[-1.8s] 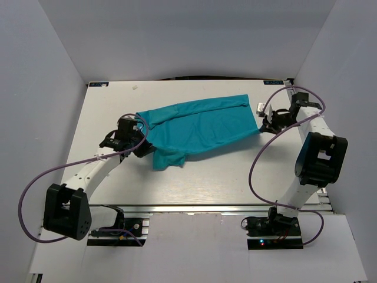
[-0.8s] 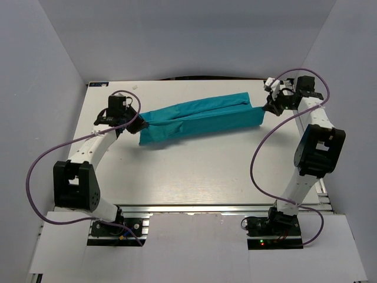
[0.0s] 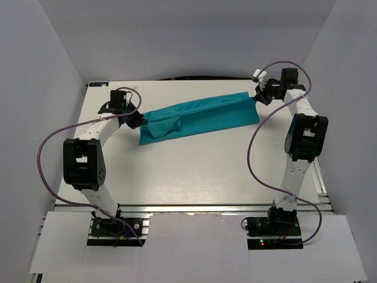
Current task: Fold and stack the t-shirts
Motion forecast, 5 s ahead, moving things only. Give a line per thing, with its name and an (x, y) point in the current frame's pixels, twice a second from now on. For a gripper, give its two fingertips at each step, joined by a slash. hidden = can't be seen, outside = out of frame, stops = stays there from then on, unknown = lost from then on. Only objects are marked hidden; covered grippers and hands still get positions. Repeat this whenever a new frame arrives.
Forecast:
robot's left gripper: (146, 122)/(146, 122) (145, 122)/(145, 122) (145, 121)/(145, 121) (145, 120)/(145, 120) (145, 122)/(145, 122) (144, 122)/(145, 121) (140, 120)/(145, 114) (132, 116)/(140, 107) (127, 115)/(139, 105) (132, 124)/(145, 115) (137, 131)/(148, 122)
robot's right gripper: (255, 98)/(255, 98) (250, 102)/(250, 102) (248, 99)/(248, 99) (247, 100)/(247, 100) (247, 99)/(247, 99) (246, 100)/(249, 95) (247, 96)/(254, 89) (247, 86)/(259, 74) (243, 101)/(254, 87) (242, 113)/(253, 100) (241, 116)/(253, 102)

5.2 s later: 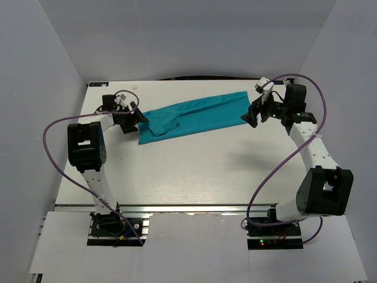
teal t-shirt: (197, 117) (197, 117) (197, 117) (197, 117) (195, 119) (192, 122) (192, 123) (192, 123) (192, 123) (191, 122) (189, 117)
robot's left gripper: (138, 129)/(149, 121) (142, 128)/(150, 122) (146, 127)/(147, 126) (147, 126)/(147, 126) (143, 127)/(143, 127) (142, 139)/(143, 138) (138, 143)/(147, 134) (137, 143)/(147, 132) (141, 139)/(146, 133) (143, 136)/(144, 135) (142, 110)/(143, 109)
robot's right gripper: (241, 116)/(253, 103) (242, 118)/(253, 105) (242, 120)/(254, 108) (243, 122)/(254, 109) (243, 122)/(255, 109) (243, 123)/(254, 110) (242, 125)/(254, 112) (242, 123)/(254, 111) (242, 123)/(254, 111) (243, 123)/(255, 110) (244, 127)/(255, 114)

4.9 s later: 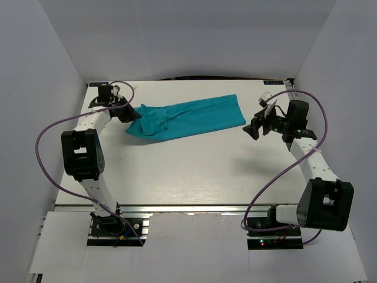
teal t-shirt: (187, 118) (195, 116) (199, 115) (203, 114) (207, 113) (209, 112) (210, 111) (214, 111) stops
robot's left gripper: (140, 117)/(141, 116) (161, 107)/(163, 106) (171, 110)/(173, 109) (173, 106)/(175, 105) (178, 99)/(179, 98) (179, 98)/(180, 97) (182, 98)/(183, 97) (189, 99)/(190, 97) (193, 99)/(195, 98) (197, 103)/(198, 102) (198, 104)/(201, 101)
robot's right gripper: (243, 127)/(255, 115) (244, 128)/(255, 115) (245, 129)/(256, 117) (244, 131)/(256, 118) (243, 130)/(255, 119) (221, 117)/(232, 109) (211, 119)/(220, 112) (210, 118)/(219, 113) (207, 121)/(216, 115) (205, 122)/(213, 116) (204, 122)/(213, 116)

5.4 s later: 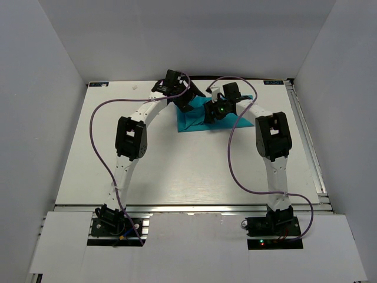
robot's left gripper: (195, 109)/(205, 96) (191, 92)/(203, 80) (163, 102)/(178, 91) (143, 125)/(158, 113) (144, 136)/(157, 123) (144, 137)/(157, 124) (145, 136)/(158, 124) (147, 137)/(160, 124) (149, 136)/(161, 123) stops
robot's right gripper: (204, 122)/(213, 116) (208, 123)/(217, 118) (209, 111)/(215, 100) (194, 117)/(198, 106) (188, 117)/(192, 108) (194, 117)/(194, 117) (208, 115)/(210, 112) (218, 116)/(222, 111) (203, 119)/(203, 119) (212, 127)/(212, 127) (219, 111)/(225, 108)

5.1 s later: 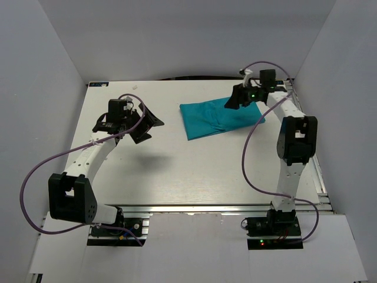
teal t-shirt: (221, 116) (221, 116) (221, 116) (221, 116) (221, 116) (220, 117) (218, 117) (209, 117) (202, 119) (197, 120) (194, 120)
robot's right gripper: (225, 106)/(233, 102) (248, 108)/(262, 107) (251, 107)/(264, 106) (250, 109)/(262, 107) (247, 110)/(255, 109) (250, 110)/(250, 110) (248, 106)/(248, 106) (224, 101)/(224, 101) (200, 104)/(200, 104) (193, 113)/(193, 113) (190, 109)/(190, 109)

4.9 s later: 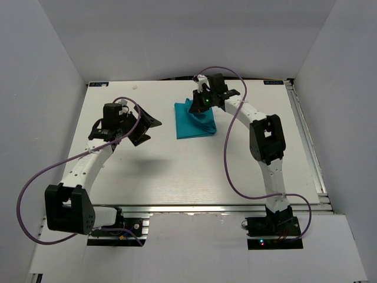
teal t-shirt: (195, 120) (193, 119) (190, 120) (189, 120) (189, 120) (187, 120) (182, 121) (178, 121) stops
robot's left gripper: (150, 137)/(161, 123) (150, 137)/(161, 123) (150, 139)/(160, 125) (150, 139)/(160, 125) (148, 139)/(159, 126) (148, 143)/(159, 129) (147, 146)/(158, 132) (147, 146)/(158, 132) (147, 116)/(157, 103) (173, 98)/(178, 91) (166, 106)/(173, 99)
robot's right gripper: (190, 110)/(190, 110) (188, 109)/(188, 109) (175, 116)/(186, 111) (168, 114)/(176, 109) (180, 105)/(191, 100) (171, 115)/(181, 111) (162, 115)/(172, 109) (154, 121)/(163, 114) (184, 108)/(189, 98) (187, 121)/(189, 117) (174, 134)/(178, 127)

